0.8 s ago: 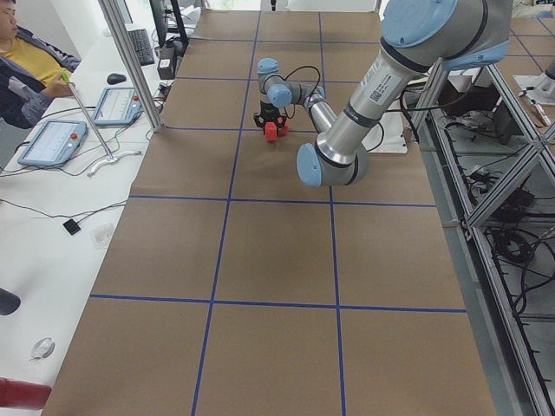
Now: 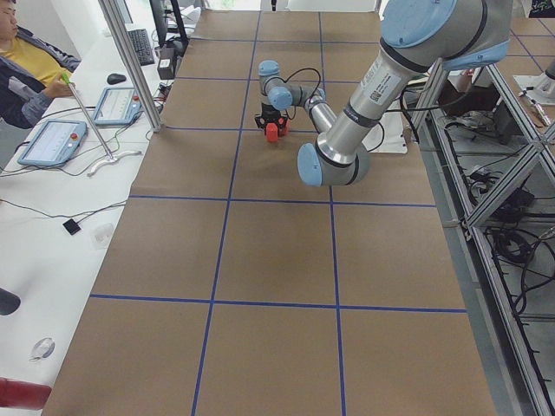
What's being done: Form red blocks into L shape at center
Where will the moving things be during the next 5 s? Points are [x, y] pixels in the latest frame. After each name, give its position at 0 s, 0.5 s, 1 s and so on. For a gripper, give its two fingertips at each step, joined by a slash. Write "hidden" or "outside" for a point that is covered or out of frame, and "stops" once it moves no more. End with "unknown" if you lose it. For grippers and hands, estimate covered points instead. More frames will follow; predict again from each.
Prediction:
robot's left gripper: [266, 135]/[277, 135] [266, 135]/[278, 135] [266, 135]/[281, 135] [265, 132]/[284, 131] [255, 126]/[274, 126] [232, 138]/[252, 136] [205, 204]/[226, 190] [211, 292]/[225, 266] [228, 323]/[238, 291] stops

